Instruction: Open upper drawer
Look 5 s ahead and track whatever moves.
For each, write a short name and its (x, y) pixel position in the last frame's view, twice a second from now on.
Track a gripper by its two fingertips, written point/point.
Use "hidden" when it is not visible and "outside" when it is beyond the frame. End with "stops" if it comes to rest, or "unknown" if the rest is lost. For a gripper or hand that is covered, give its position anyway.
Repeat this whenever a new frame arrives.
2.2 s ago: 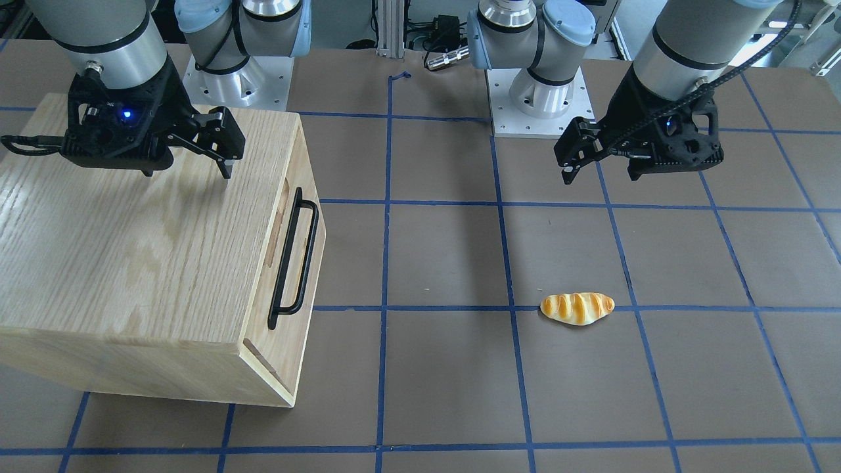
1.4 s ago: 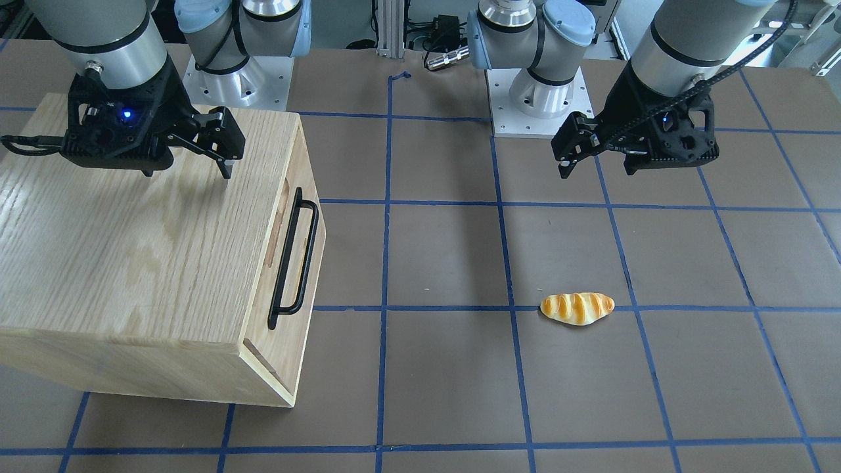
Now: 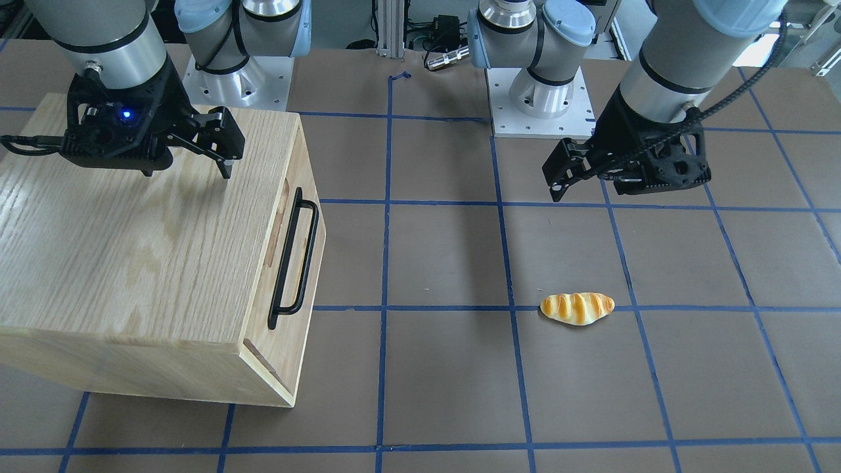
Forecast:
robot's left gripper: (614, 188)/(555, 195) (533, 209)/(475, 214) (451, 223)/(391, 224) (404, 236)/(344, 234) (374, 241)/(315, 239) (361, 244)/(302, 241) (360, 249)/(302, 247) (366, 258)/(308, 256) (378, 265)/(319, 262) (384, 269)/(323, 267) (386, 272)/(326, 272)

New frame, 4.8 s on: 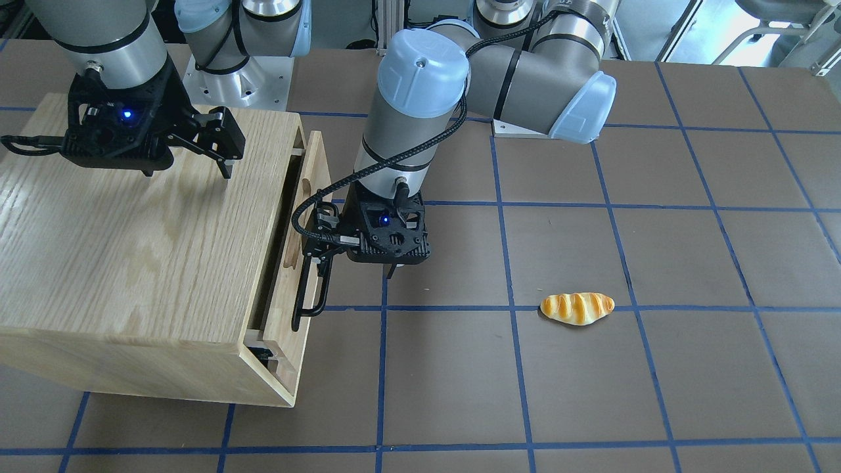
wooden upper drawer with black handle: (292, 254) (293, 254) (296, 254) (300, 254) (303, 255) (306, 255) (310, 256) (314, 257) (318, 257) stops
robot's left gripper: (386, 271)/(325, 270) (386, 274)/(326, 273) (392, 278)/(332, 278) (397, 279)/(337, 280) (406, 284)/(346, 284) (413, 287)/(352, 287) (420, 288)/(360, 288) (430, 290)/(370, 289) (438, 293)/(377, 291) (442, 295)/(382, 293) (448, 299)/(388, 296)

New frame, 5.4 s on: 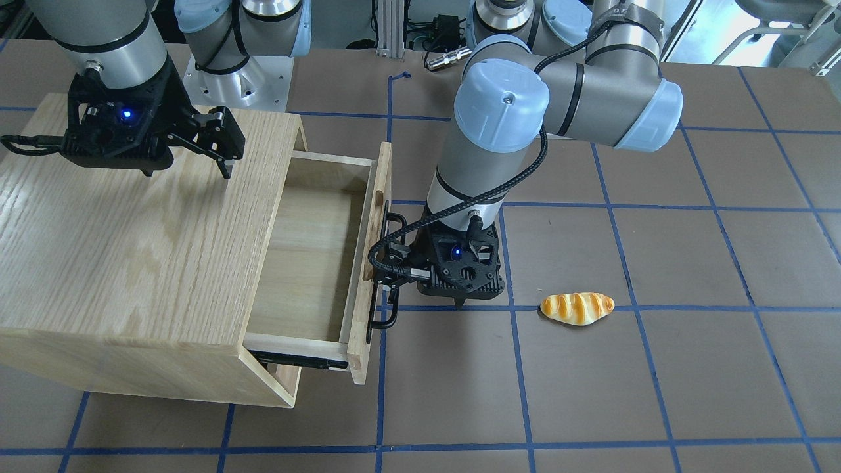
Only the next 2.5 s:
robot's left gripper: (458, 302)/(398, 299) (473, 305)/(412, 301) (477, 293)/(416, 290) (489, 266)/(426, 265) (582, 241)/(518, 245) (632, 198)/(568, 204)

